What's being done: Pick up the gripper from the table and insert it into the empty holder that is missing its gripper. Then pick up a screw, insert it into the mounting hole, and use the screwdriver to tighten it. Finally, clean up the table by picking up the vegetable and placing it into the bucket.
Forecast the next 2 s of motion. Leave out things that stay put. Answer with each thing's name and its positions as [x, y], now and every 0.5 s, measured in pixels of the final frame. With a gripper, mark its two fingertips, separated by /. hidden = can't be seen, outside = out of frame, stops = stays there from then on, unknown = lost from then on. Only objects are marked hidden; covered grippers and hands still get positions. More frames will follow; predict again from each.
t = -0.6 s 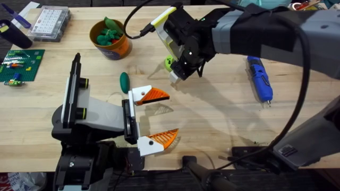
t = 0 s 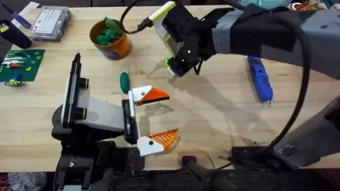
right gripper: [177, 70]/[184, 63] [172, 63]/[180, 57] [171, 64]/[179, 58] [172, 65]/[178, 60] [173, 64]/[177, 61]

